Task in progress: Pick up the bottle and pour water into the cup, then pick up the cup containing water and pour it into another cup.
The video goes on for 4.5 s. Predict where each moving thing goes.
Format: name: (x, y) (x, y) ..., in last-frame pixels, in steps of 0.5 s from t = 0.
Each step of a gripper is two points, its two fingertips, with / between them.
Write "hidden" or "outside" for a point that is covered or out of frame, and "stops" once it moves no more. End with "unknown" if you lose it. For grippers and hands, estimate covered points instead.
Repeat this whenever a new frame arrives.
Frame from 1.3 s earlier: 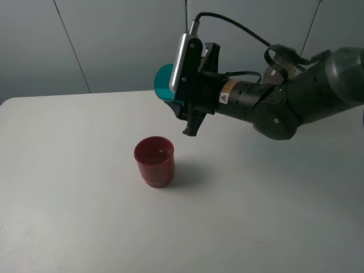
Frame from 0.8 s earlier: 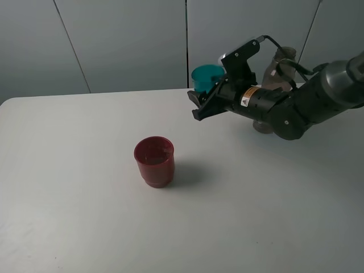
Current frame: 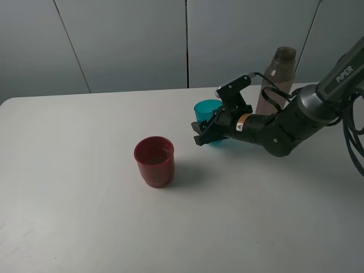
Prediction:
black robot gripper: (192, 124)/(214, 115) (188, 118)/(219, 104) (190, 94)/(218, 81) (223, 80)/(239, 61) (282, 107)/(299, 77) outside outside outside outside outside

